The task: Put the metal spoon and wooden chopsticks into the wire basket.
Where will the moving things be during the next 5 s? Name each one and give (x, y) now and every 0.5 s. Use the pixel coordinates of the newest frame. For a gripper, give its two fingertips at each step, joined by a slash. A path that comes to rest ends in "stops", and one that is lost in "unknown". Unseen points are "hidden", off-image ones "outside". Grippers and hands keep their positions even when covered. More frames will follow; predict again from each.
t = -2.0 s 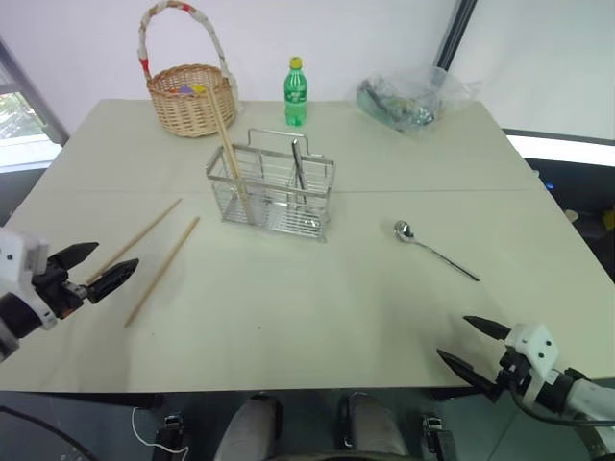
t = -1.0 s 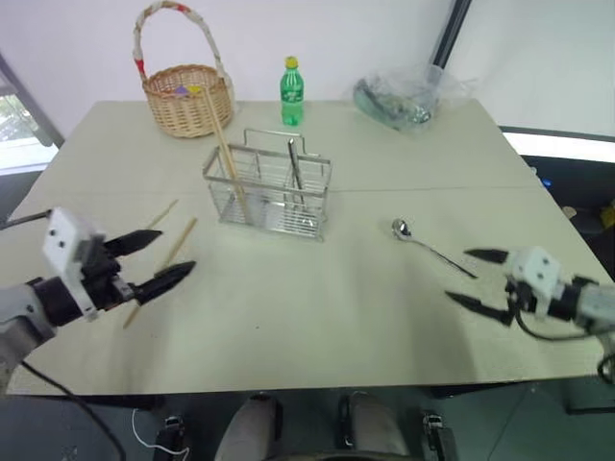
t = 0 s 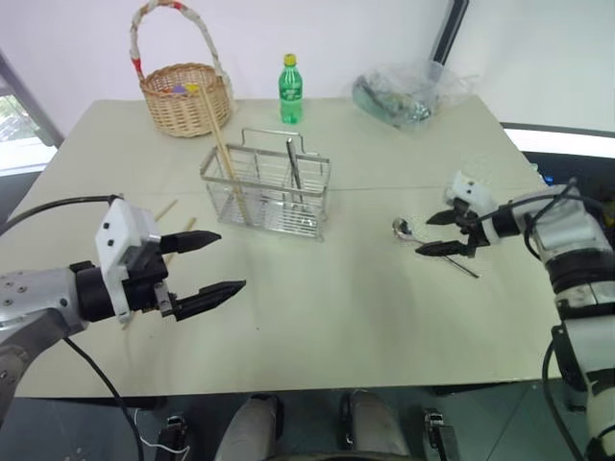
metal spoon: (432, 248) (432, 248) (430, 246) (421, 182) (356, 168) (290, 154) (262, 169) (258, 181) stops
left gripper: (222, 236)/(246, 282) (226, 221)/(250, 268) (225, 209)/(250, 256) (207, 180)/(237, 225) (198, 170)/(231, 215) (189, 160)/(224, 205) (184, 150)/(219, 194) (187, 144)/(221, 186) (143, 142)/(179, 180) (157, 142)/(191, 183) (157, 146)/(192, 187)
right gripper: (426, 222)/(414, 251) (424, 230)/(408, 250) (417, 239)/(414, 243) (416, 176)/(413, 180) (371, 153)/(357, 156) (326, 129)/(300, 132) (337, 112)/(303, 120) (370, 105)/(335, 126) (349, 138)/(328, 189) (287, 162)/(266, 206) (259, 147)/(236, 192)

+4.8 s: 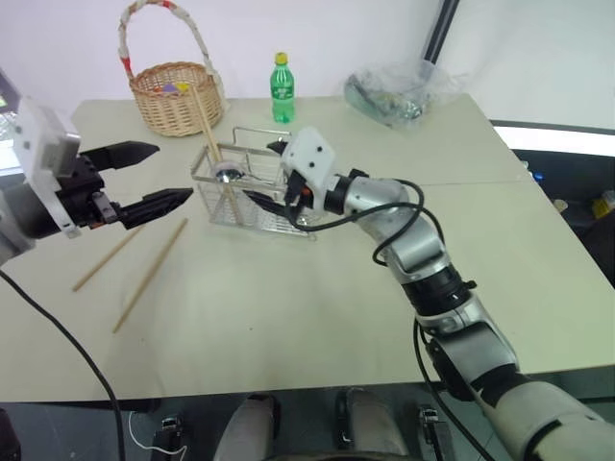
metal spoon: (258, 181) (258, 181) (256, 179) (265, 162) (274, 145) (290, 125) (294, 152) (297, 176) stops
left gripper: (160, 149)/(193, 189) (154, 141)/(190, 183) (151, 137)/(188, 179) (154, 133)/(191, 175) (157, 129)/(194, 172) (159, 125)/(195, 169) (160, 124)/(197, 168) (148, 125)/(185, 166) (144, 171)/(176, 200) (163, 211)/(187, 228) (182, 224)/(192, 232)
right gripper: (266, 145)/(242, 190) (248, 151)/(227, 196) (239, 163)/(234, 169) (253, 144)/(248, 149) (266, 124)/(262, 128) (285, 98)/(281, 102) (305, 99)/(282, 103) (358, 65)/(321, 90) (382, 137)/(360, 182) (386, 215)/(372, 267) (394, 223)/(379, 277)

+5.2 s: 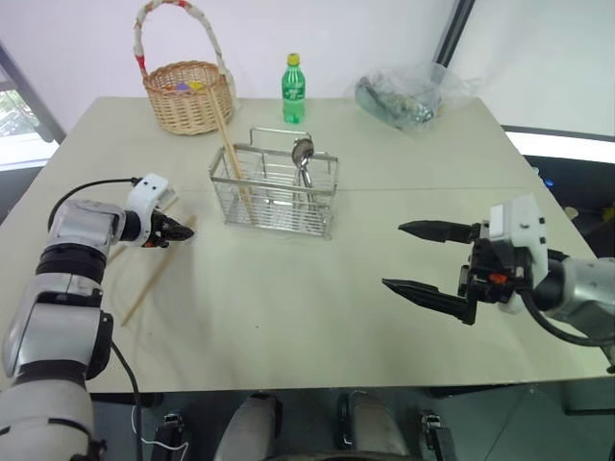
wooden chopstick: (159, 273) (145, 261) (123, 85) (212, 80) (236, 118) (240, 143) stops
wooden chopstick: (130, 242) (130, 242) (130, 242) (130, 242) (130, 242) (130, 242) (130, 242) (131, 242) (136, 240) (146, 185) (172, 23)
left gripper: (190, 230)/(194, 233) (180, 220)/(183, 222) (90, 0)/(95, 0) (194, 0)/(200, 0) (223, 53)/(243, 55) (173, 82)/(214, 92) (117, 152)/(154, 172) (128, 222)/(150, 233) (151, 229)/(154, 231) (149, 171)/(153, 173) (154, 9)/(160, 10)
right gripper: (398, 227)/(381, 280) (393, 222)/(377, 275) (397, 217)/(381, 269) (405, 203)/(382, 250) (421, 172)/(393, 217) (420, 169)/(393, 212) (415, 174)/(390, 216) (415, 175)/(391, 217) (423, 172)/(397, 212) (428, 170)/(401, 209) (429, 168)/(402, 209)

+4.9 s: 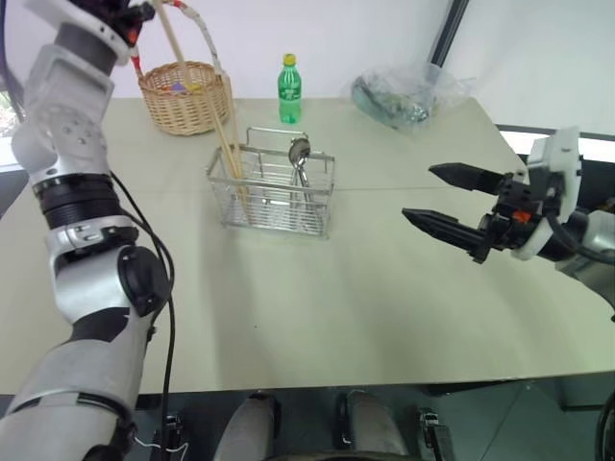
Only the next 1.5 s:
wooden chopstick: (162, 14) (211, 55) (253, 140) (234, 171)
left gripper: (142, 0)/(148, 0) (200, 47)/(207, 48) (238, 81)/(260, 83) (190, 57)/(230, 72)
right gripper: (429, 168)/(402, 209) (433, 166)/(403, 207) (436, 164)/(405, 206) (415, 171)/(389, 215)

